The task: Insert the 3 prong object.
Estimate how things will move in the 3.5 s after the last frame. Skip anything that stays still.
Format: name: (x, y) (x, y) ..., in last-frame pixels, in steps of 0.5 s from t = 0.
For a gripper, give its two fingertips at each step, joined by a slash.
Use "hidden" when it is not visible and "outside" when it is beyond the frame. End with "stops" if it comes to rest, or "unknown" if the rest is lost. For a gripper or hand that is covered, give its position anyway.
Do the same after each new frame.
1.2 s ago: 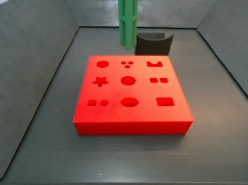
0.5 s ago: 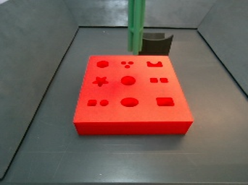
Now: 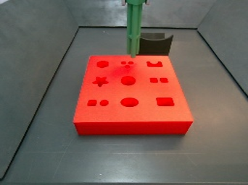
green three-prong peg: (134, 22) (134, 24) (131, 29) (127, 33) (125, 36) (129, 42) (129, 50) (130, 53)
gripper: (144, 3)/(126, 4) (143, 6)/(126, 7) (140, 11)/(123, 12) (135, 16)/(118, 17) (133, 20)/(117, 21) (136, 27)/(120, 28) (137, 35)/(122, 35) (136, 40)/(121, 41)

